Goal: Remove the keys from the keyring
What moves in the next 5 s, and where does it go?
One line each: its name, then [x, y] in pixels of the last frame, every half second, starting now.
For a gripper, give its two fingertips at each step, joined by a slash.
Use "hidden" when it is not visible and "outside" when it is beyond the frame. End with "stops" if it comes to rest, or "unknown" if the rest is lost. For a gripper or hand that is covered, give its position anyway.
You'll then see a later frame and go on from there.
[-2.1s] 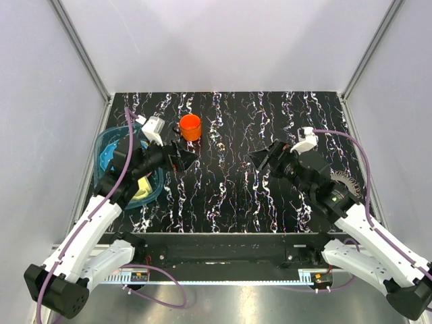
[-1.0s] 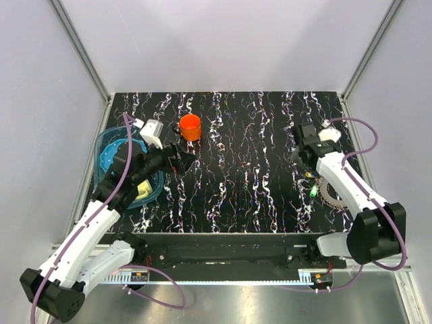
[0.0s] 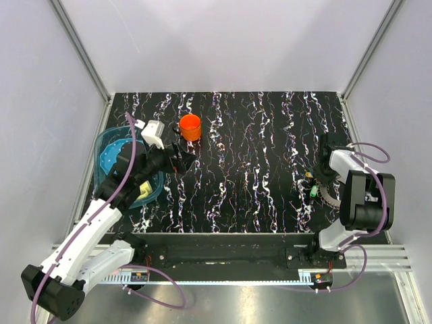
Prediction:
metal disc keyring with tagged keys: [338, 189] [321, 184] [265, 173] [257, 176] [250, 183] [247, 186] [245, 186] [247, 189] [250, 184] [245, 158] [226, 137]
robot's left gripper: [177, 152]/[196, 156] [175, 151]/[194, 155] [171, 149]/[191, 152] [172, 155]/[192, 154] [194, 161]/[211, 159] [223, 170]/[235, 168] [227, 181]/[238, 177] [239, 184]/[243, 182] [243, 183]/[243, 183] [235, 153]/[235, 153] [214, 133]/[214, 133]
robot's right gripper: [317, 178]/[322, 185] [304, 172]/[306, 174] [249, 178]/[250, 178] [241, 186]/[241, 186] [236, 191]/[236, 191] [237, 188]/[237, 188] [237, 189]/[237, 189] [237, 191]/[237, 191] [236, 181]/[245, 178] [239, 155]/[253, 154] [237, 150]/[251, 150]

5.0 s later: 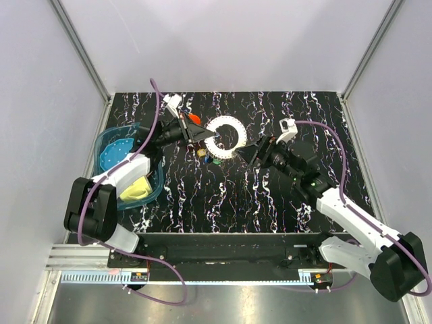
metal disc keyring with tagged keys: [225, 137] [225, 143] [223, 149] [220, 155] [221, 152] [206, 139] [203, 132] [205, 131] [205, 132] [205, 132] [208, 139]
robot's left gripper: [214, 133]/[214, 133] [213, 138]/[213, 138] [198, 141]/[200, 146] [211, 161]/[212, 169] [213, 162]/[213, 164] [204, 148]/[205, 149] [204, 142]/[205, 142] [205, 142]/[206, 142] [206, 142]/[207, 143] [206, 142]/[207, 143] [206, 148]/[208, 148]
robot's right gripper: [237, 150]/[250, 150] [231, 145]/[233, 145] [230, 149]/[230, 148] [227, 153]/[227, 153] [227, 154]/[228, 151] [238, 172]/[245, 161] [218, 178]/[226, 168] [211, 167]/[217, 159] [210, 163]/[215, 156] [211, 158]/[211, 158] [223, 160]/[223, 160]

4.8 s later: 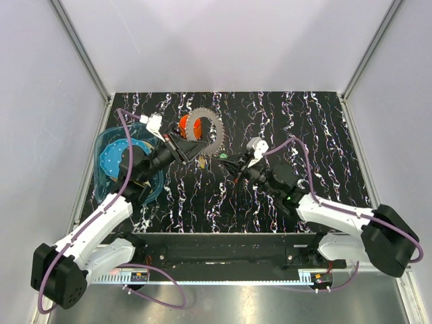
metal disc keyring with tagged keys: [205, 132] [216, 156] [228, 174] [222, 183] [221, 183] [223, 186] [226, 187] [228, 188] [230, 193] [233, 197] [233, 200]
robot's left gripper: [206, 142]/[207, 143] [205, 157]/[207, 158] [189, 164]/[197, 167] [201, 168]/[207, 176] [207, 172]/[210, 182] [213, 176]/[215, 184] [220, 171]/[223, 180] [221, 172]/[224, 178] [218, 173]/[222, 180] [224, 179]/[227, 187] [228, 185]/[229, 197]
robot's right gripper: [219, 158]/[219, 158] [228, 168]/[228, 168] [229, 165]/[229, 165] [224, 168]/[224, 168] [222, 168]/[222, 168] [222, 168]/[222, 168] [222, 170]/[222, 170] [226, 175]/[226, 175] [235, 181]/[235, 181] [237, 187]/[237, 187] [240, 192]/[240, 192]

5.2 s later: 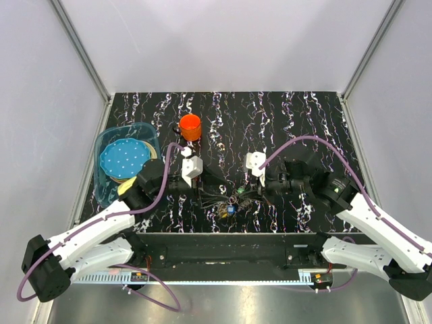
metal disc keyring with tagged keys: [233, 202] [234, 205] [235, 206] [235, 205] [233, 202] [233, 202] [232, 200] [229, 199] [226, 199] [224, 201] [223, 202]
robot's left gripper: [229, 185]/[230, 198] [231, 189]/[231, 200] [237, 192]/[236, 199] [237, 197]/[237, 197] [234, 191]/[234, 191] [234, 192]/[234, 192] [234, 192]/[234, 192] [231, 192]/[231, 192] [230, 194]/[230, 194] stops

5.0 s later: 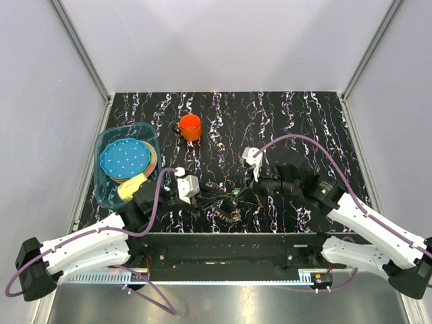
metal disc keyring with tagged keys: [223, 202] [222, 199] [225, 200] [228, 202] [228, 202] [227, 202] [227, 203] [226, 203] [229, 203] [232, 201] [232, 202]
robot's left gripper: [228, 195]/[228, 195] [228, 194]/[228, 194] [227, 192]/[227, 192] [227, 191]/[227, 191] [228, 193]/[228, 193] [228, 193]/[228, 193] [228, 193]/[228, 193] [228, 193]/[228, 193] [227, 191]/[227, 193] [224, 182]/[227, 192] [227, 185]/[229, 195]

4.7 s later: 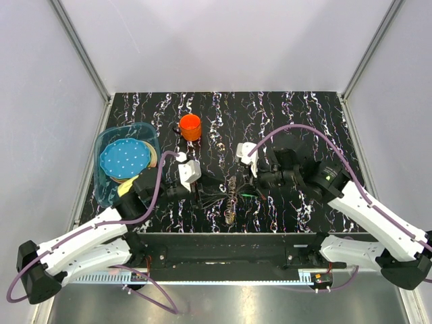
robot's left gripper: [226, 184]/[228, 194] [230, 187]/[232, 195] [235, 192]/[235, 197] [235, 193]/[236, 197] [236, 195]/[236, 195] [235, 189]/[235, 189] [233, 188]/[233, 188] [233, 193]/[233, 193] [233, 194]/[233, 194] [232, 193]/[232, 193] [231, 186]/[231, 186]
robot's right gripper: [236, 190]/[236, 190] [238, 195]/[238, 195] [238, 196]/[238, 196] [237, 196]/[237, 196] [237, 195]/[237, 195] [238, 193]/[238, 190] [239, 190]/[240, 187] [244, 198]/[245, 190] [237, 192]/[237, 190] [236, 192]/[236, 192] [234, 189]/[234, 189]

